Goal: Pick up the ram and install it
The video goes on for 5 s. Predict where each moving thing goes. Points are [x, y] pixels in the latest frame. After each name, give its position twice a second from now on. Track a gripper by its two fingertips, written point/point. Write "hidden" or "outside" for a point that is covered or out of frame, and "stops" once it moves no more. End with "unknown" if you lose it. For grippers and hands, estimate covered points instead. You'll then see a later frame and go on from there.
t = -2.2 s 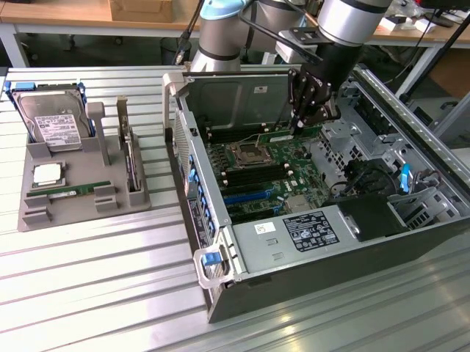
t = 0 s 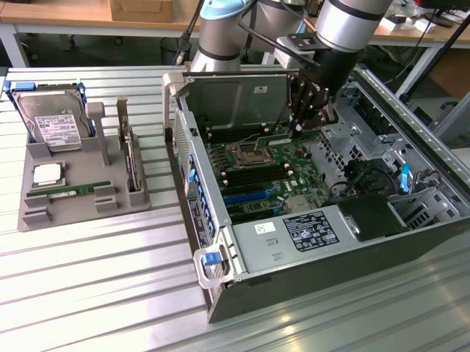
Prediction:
green RAM stick: [288, 140] [288, 141] [287, 141] [287, 143] [286, 144] [286, 146] [285, 147] [284, 149] [283, 151] [282, 152] [281, 153]
gripper: [292, 134]/[293, 135] [292, 135]/[293, 136] [292, 136]/[292, 137] [291, 137]/[292, 138] [290, 139]/[291, 140] [290, 140]/[290, 141] [289, 142]/[290, 143] [289, 143]/[289, 144] [288, 146]/[288, 146] stops

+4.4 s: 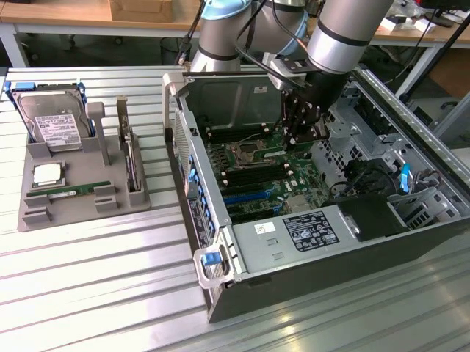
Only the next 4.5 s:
green RAM stick: [283, 152] [281, 153] [279, 154] [275, 157] [272, 160] [268, 164] [266, 166] [264, 169] [261, 172] [260, 173]
gripper: [287, 147]/[288, 148] [286, 148]/[287, 149] [283, 149]/[283, 150] [281, 152]/[281, 152] [274, 155]/[275, 156] [271, 160]/[272, 160] [268, 163]/[269, 164] [266, 165]/[267, 166] [265, 167]/[266, 168] [265, 169]/[265, 170]

